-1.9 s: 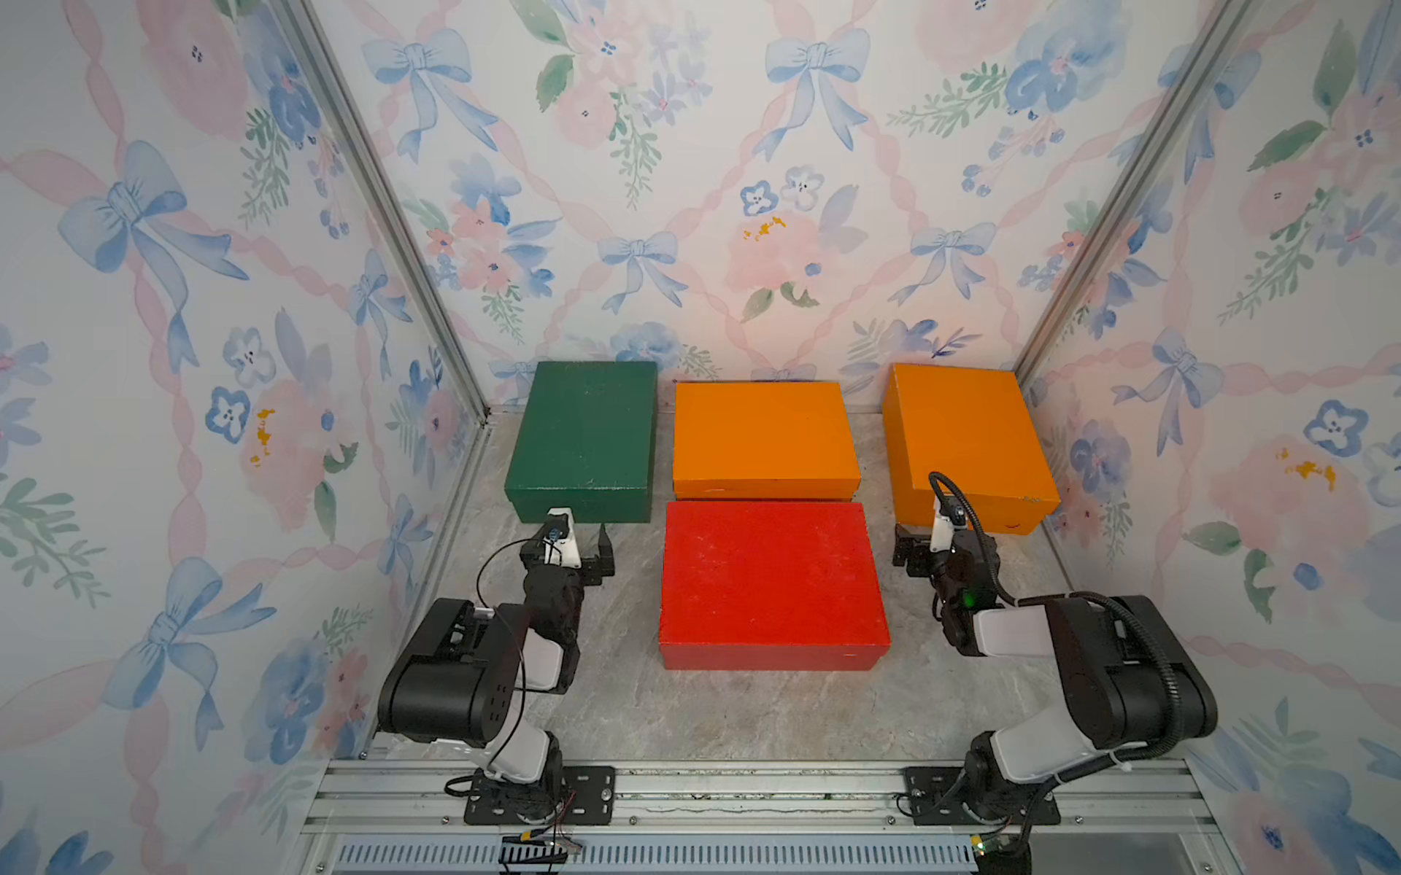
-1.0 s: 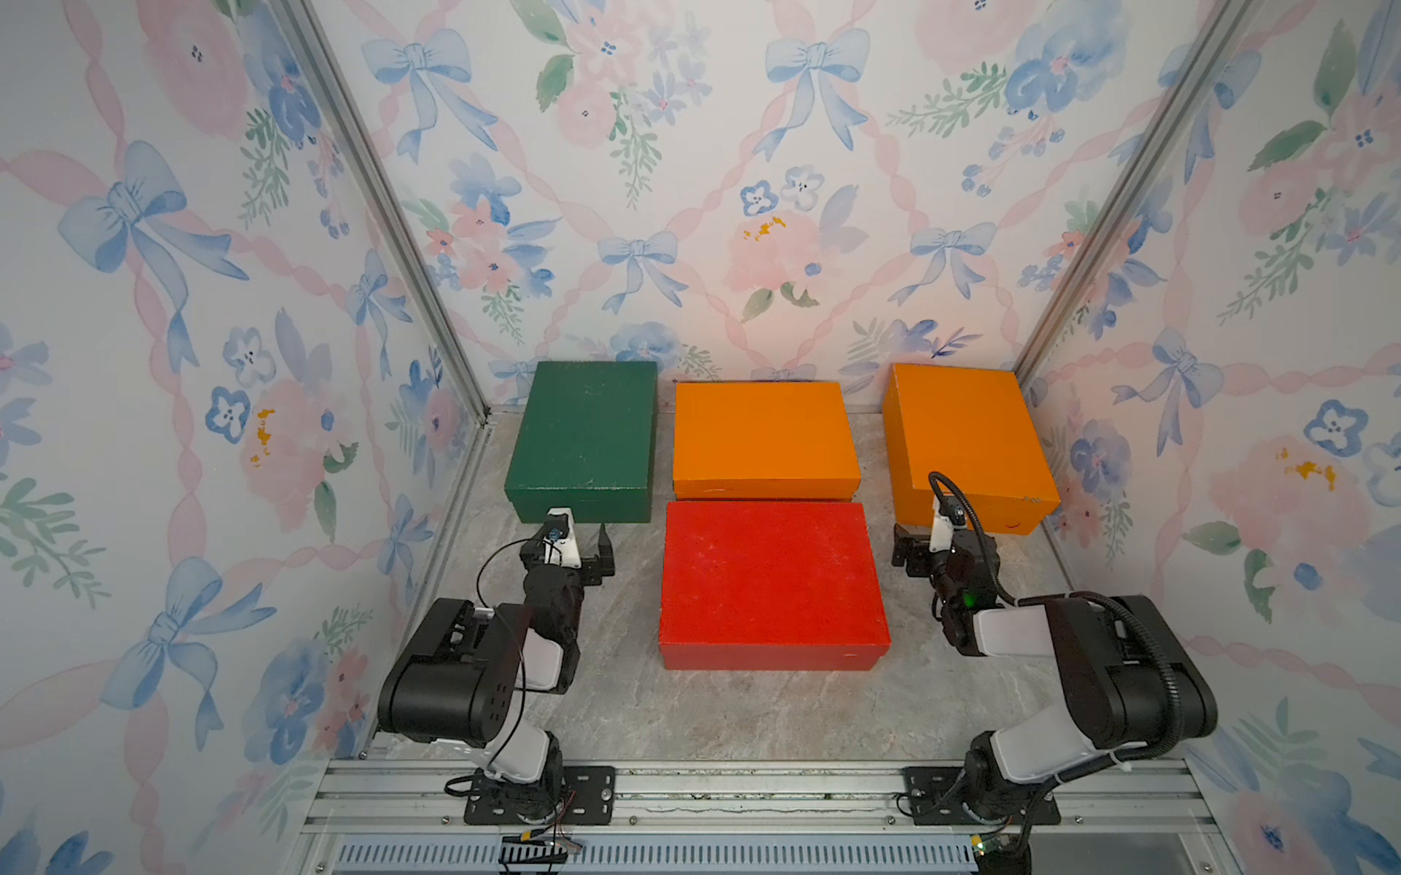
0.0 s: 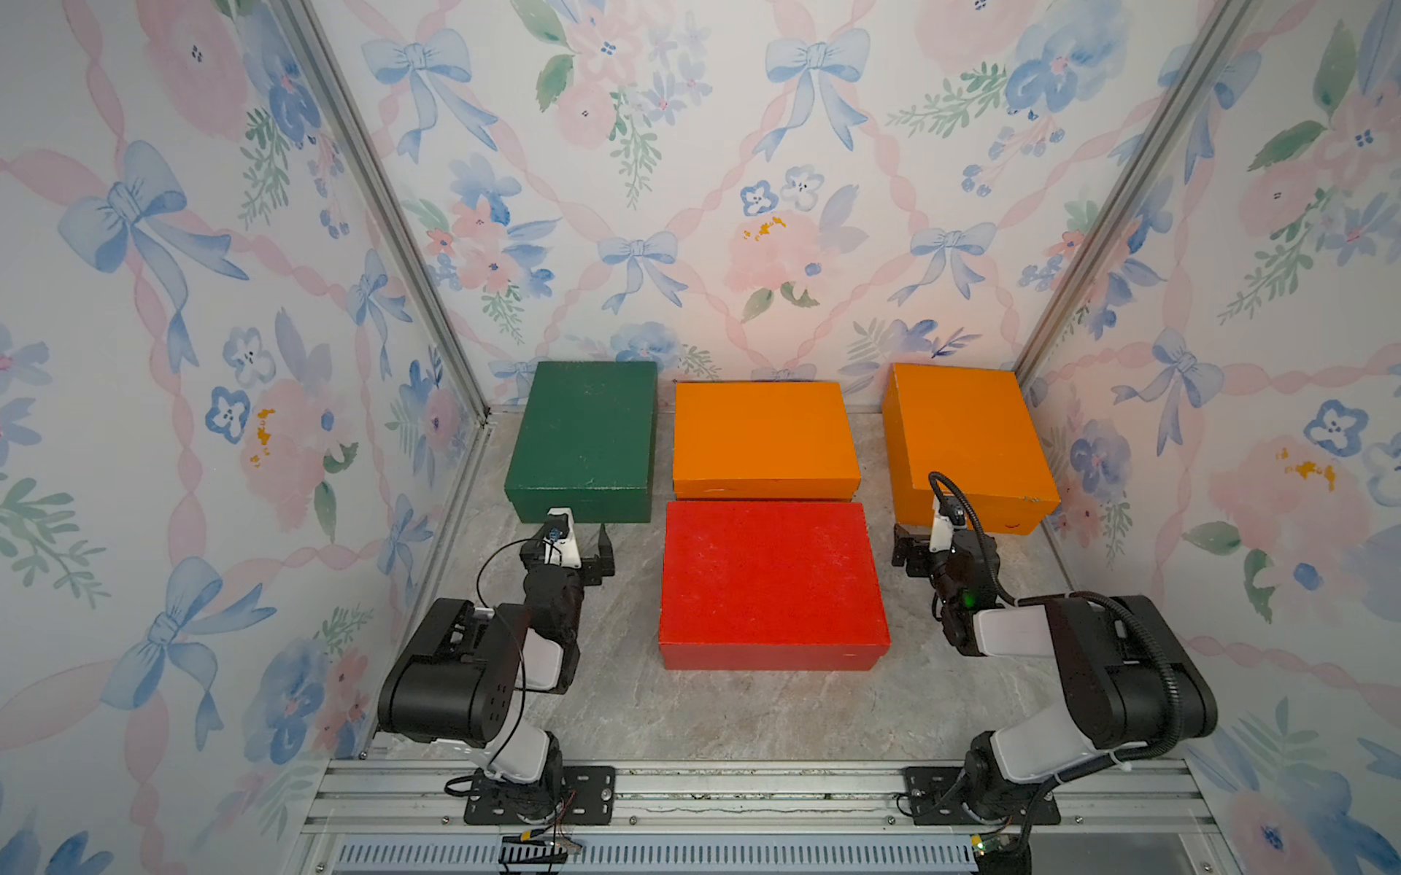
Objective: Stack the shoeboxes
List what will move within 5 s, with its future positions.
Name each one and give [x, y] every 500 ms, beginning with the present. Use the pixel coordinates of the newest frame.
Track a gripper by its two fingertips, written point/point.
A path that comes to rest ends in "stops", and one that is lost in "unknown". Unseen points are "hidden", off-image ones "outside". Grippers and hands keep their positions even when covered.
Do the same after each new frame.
robot's left gripper: [548, 528]/[604, 527] [549, 527]/[605, 527] [548, 528]/[603, 527] [544, 519]/[602, 516] [539, 515]/[602, 507] [573, 498]/[634, 489] [621, 505]/[677, 501] [637, 552]/[689, 546] [646, 561]/[696, 555] [651, 574]/[700, 568] [659, 579]/[703, 572]
robot's right gripper: [899, 527]/[951, 528] [899, 527]/[951, 528] [899, 527]/[951, 528] [899, 518]/[954, 520] [907, 476]/[968, 478] [931, 487]/[990, 503] [878, 515]/[931, 521] [854, 545]/[904, 551] [848, 560]/[896, 570] [842, 570]/[886, 580] [833, 570]/[869, 580]

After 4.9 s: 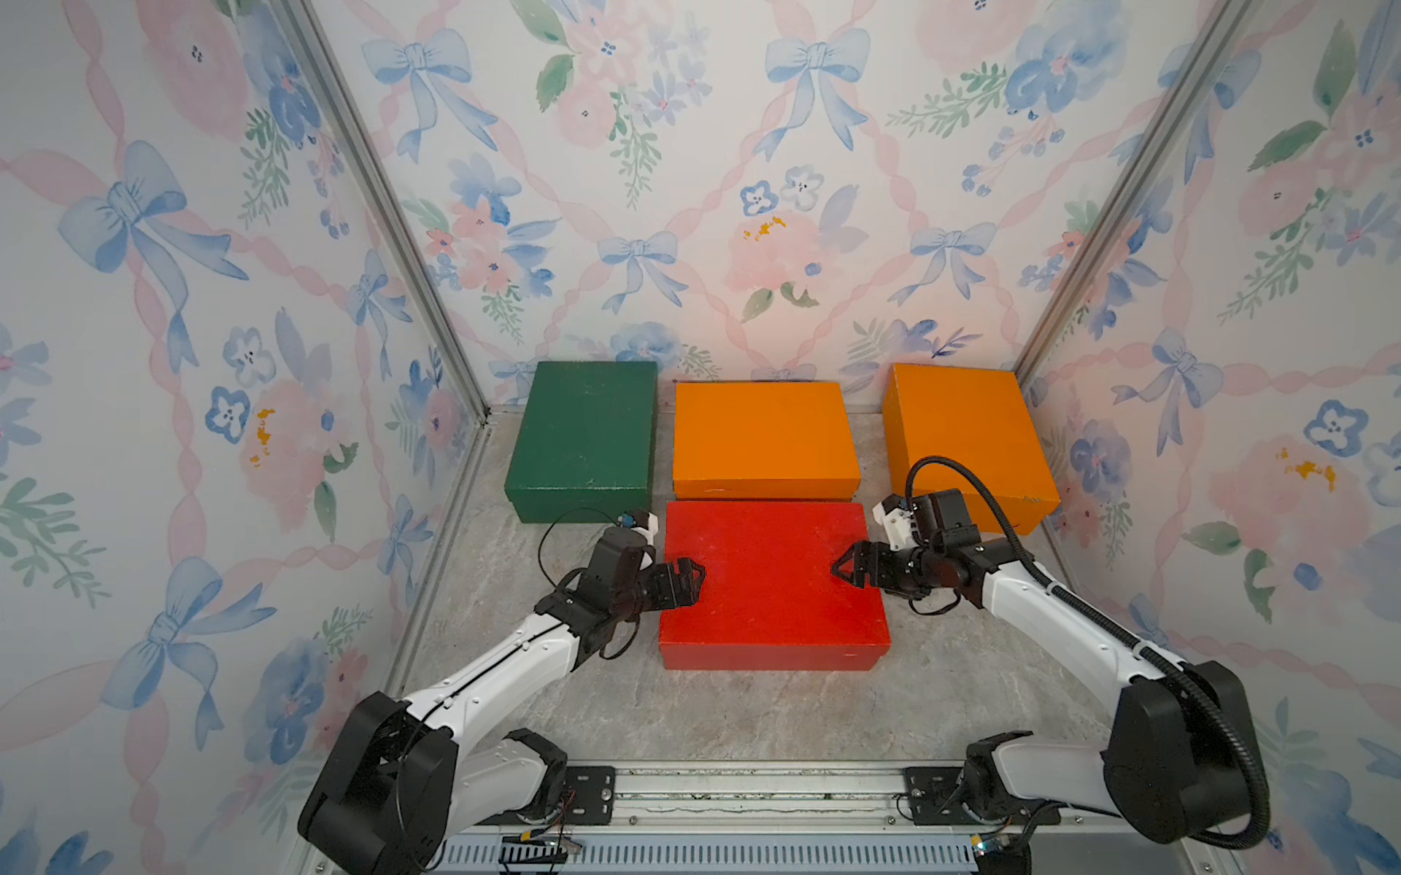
red shoebox: [773, 584] [773, 584] [775, 581] [779, 575] [781, 562] [783, 541] [785, 522] [786, 511] [786, 503] [787, 483] [788, 460]
robot's left gripper: [657, 578]/[703, 572] [666, 580]/[701, 575] [670, 580]/[703, 576] [671, 579]/[704, 575] [671, 563]/[705, 559] [671, 540]/[706, 536] [674, 518]/[709, 514] [675, 506]/[711, 501] [680, 488]/[717, 483] [680, 471]/[717, 466] [682, 450]/[717, 444]
robot's right gripper: [835, 569]/[872, 579] [835, 570]/[862, 579] [840, 569]/[866, 578] [844, 560]/[870, 569] [848, 544]/[874, 553] [853, 525]/[879, 534] [859, 508]/[885, 516] [856, 499]/[883, 508] [857, 489]/[883, 498] [858, 465]/[883, 475] [860, 440]/[883, 450]

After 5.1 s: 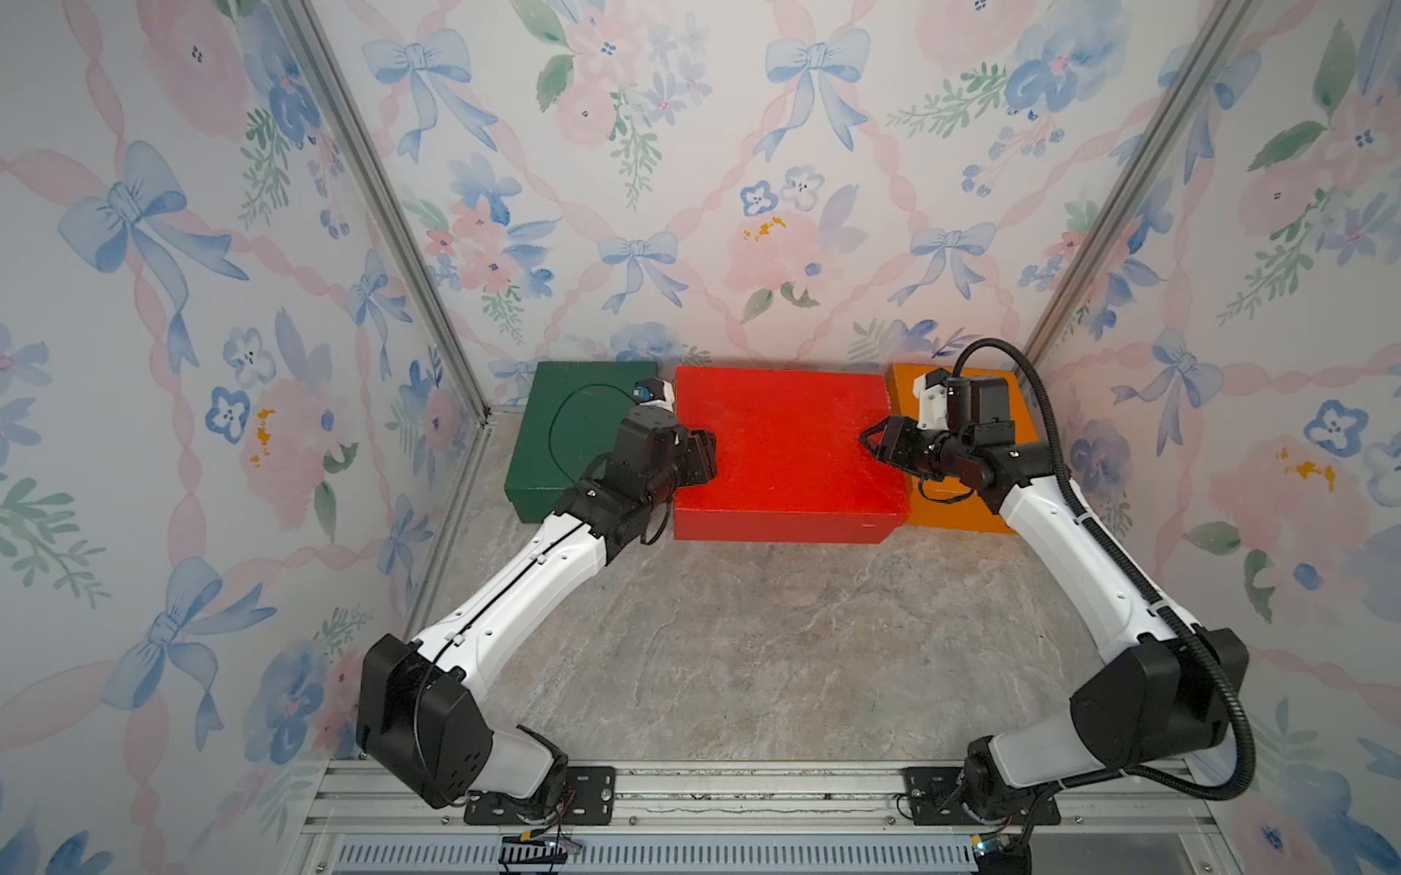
red shoebox: [788, 455] [785, 431] [780, 417] [775, 405] stops
robot's left gripper: [682, 445]/[717, 439] [682, 421]/[717, 414] [681, 403]/[714, 395] [680, 389]/[712, 381] stops
robot's right gripper: [860, 436]/[882, 447] [858, 413]/[878, 425] [852, 398]/[870, 411] [850, 378]/[867, 391] [847, 368]/[862, 382] [848, 366]/[862, 380] [847, 370]/[860, 384] stops

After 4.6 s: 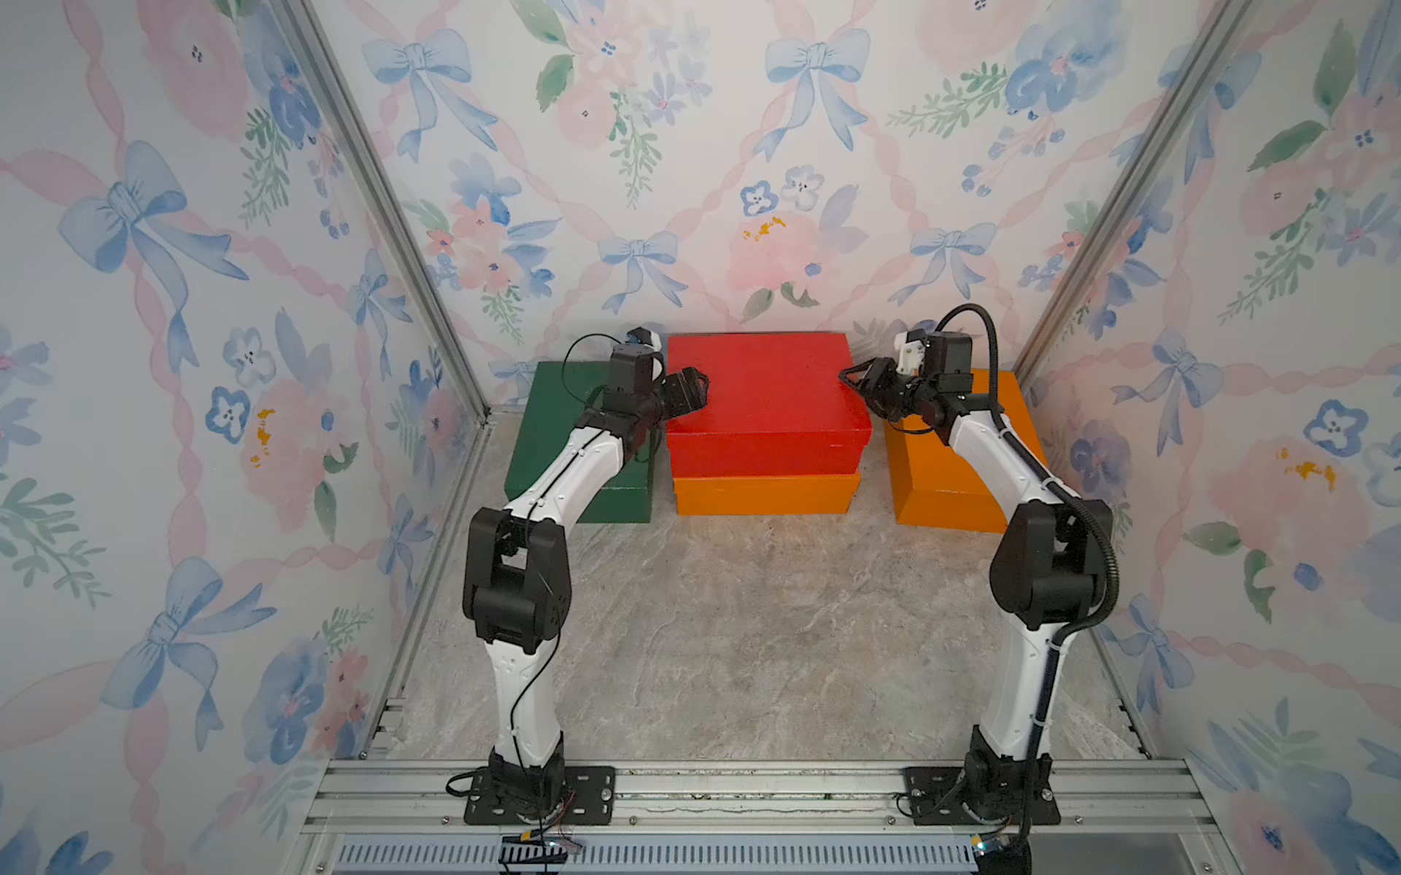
robot's left gripper: [671, 392]/[709, 380] [673, 389]/[713, 376] [673, 389]/[715, 375] [672, 389]/[713, 376] [655, 389]/[696, 373] [625, 401]/[667, 382] [596, 437]/[639, 416] [585, 461]/[629, 439] [582, 473]/[627, 451] [579, 486]/[623, 463] [590, 483]/[634, 460]
robot's right gripper: [840, 373]/[851, 388] [843, 372]/[854, 388] [841, 369]/[855, 388] [837, 366]/[856, 395] [840, 369]/[861, 400] [870, 376]/[895, 408] [897, 389]/[939, 415] [857, 431]/[903, 445] [862, 445]/[910, 457] stops

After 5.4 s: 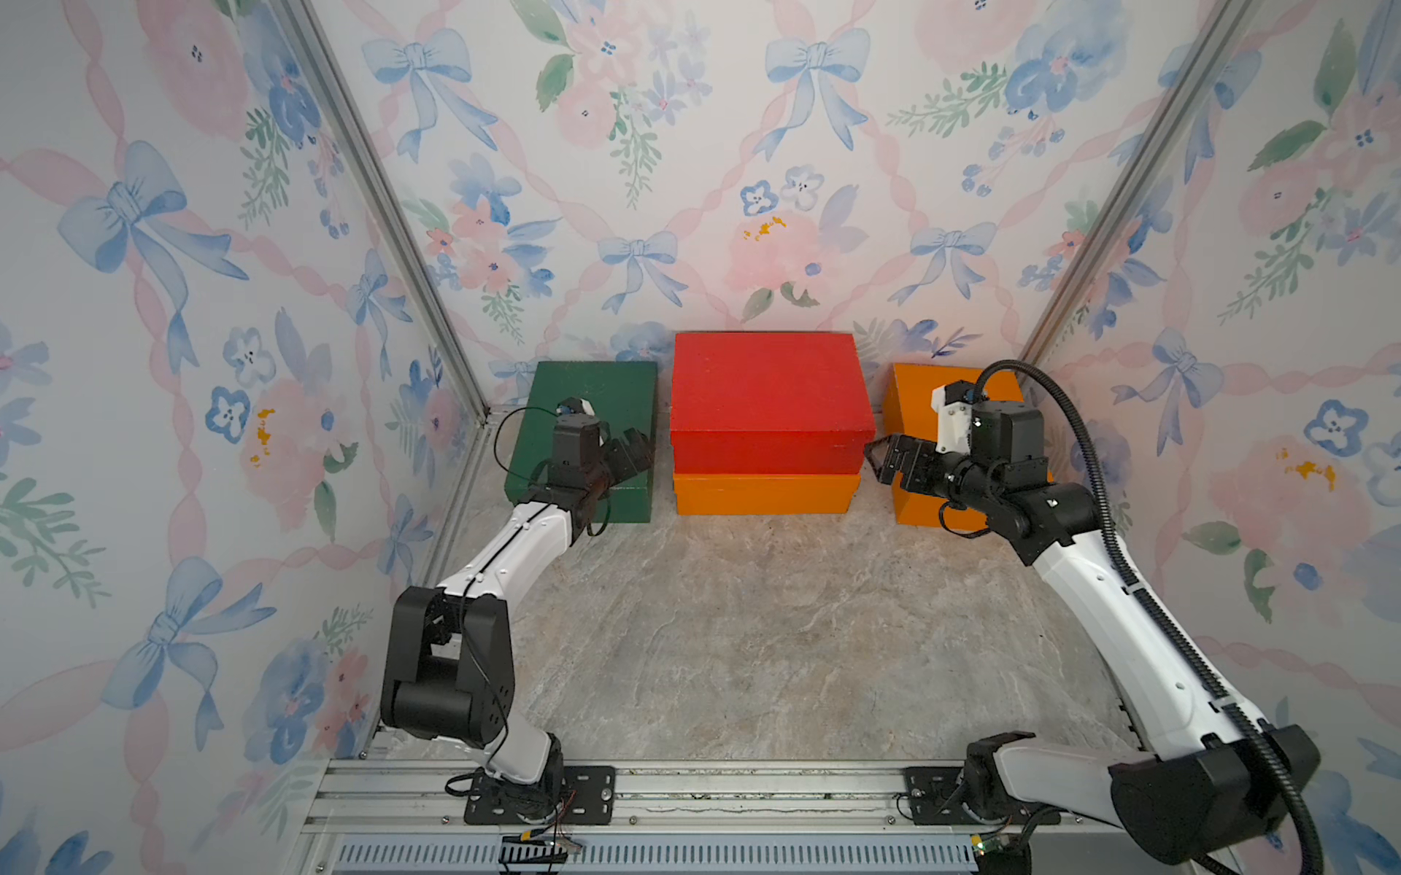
green shoebox: [584, 442] [584, 442] [584, 442] [584, 442] [585, 448] [586, 466] [588, 487] [591, 515] [593, 540] stops
robot's left gripper: [600, 461]/[645, 439] [596, 472]/[641, 450] [592, 480]/[636, 457] [588, 480]/[633, 458] [592, 486]/[638, 465] [601, 504]/[649, 486] [620, 530]/[669, 515] [658, 550]/[709, 539] [702, 569]/[755, 564] [712, 561]/[767, 558] [591, 469]/[642, 448]
robot's right gripper: [870, 448]/[919, 459] [874, 456]/[923, 468] [874, 456]/[923, 468] [875, 456]/[924, 468] [876, 455]/[926, 467] [884, 458]/[935, 470] [889, 462]/[939, 474] [891, 463]/[941, 475] [888, 465]/[938, 477] [886, 468]/[936, 479] [864, 482]/[914, 490]

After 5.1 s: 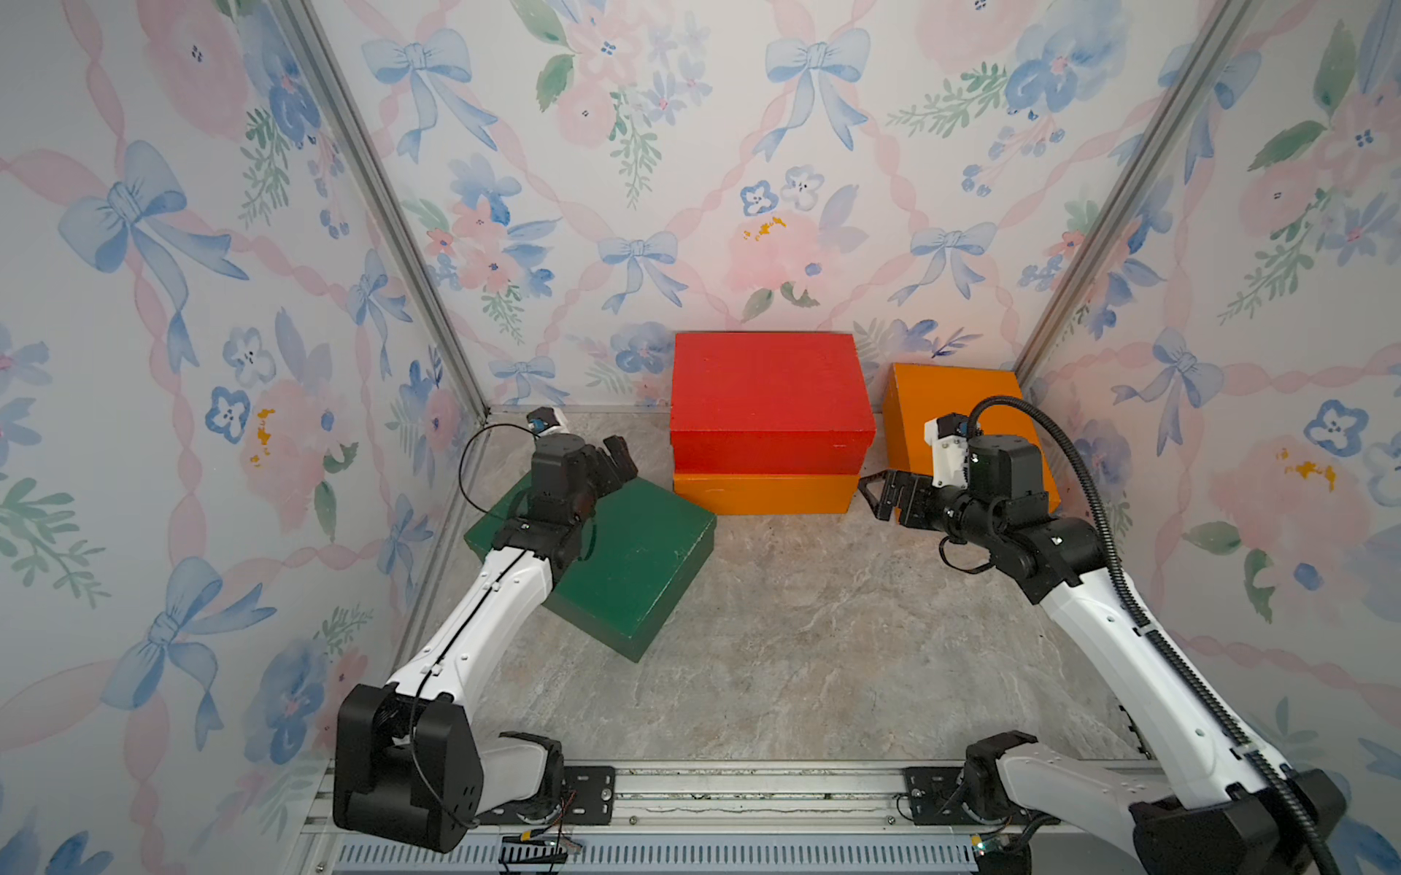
green shoebox: [593, 545] [593, 545] [593, 545] [596, 546] [619, 558] [643, 573] [671, 587] [692, 589] [715, 586] [743, 582] [766, 580]
robot's left gripper: [573, 466]/[623, 442] [511, 454]/[557, 425] [503, 477]/[548, 449] [506, 483]/[550, 454] [531, 492]/[576, 466] [552, 508]/[599, 485] [581, 522]/[630, 502] [596, 527]/[646, 509] [620, 531]/[670, 517] [641, 539]/[691, 528] [666, 563]/[716, 553]
robot's right gripper: [862, 483]/[912, 491] [851, 498]/[900, 505] [846, 502]/[894, 510] [841, 504]/[889, 511] [843, 503]/[891, 510] [827, 524]/[874, 526] [768, 587]/[808, 582] [762, 594]/[804, 593] [782, 565]/[825, 572] [799, 549]/[843, 559] [819, 538]/[862, 550]

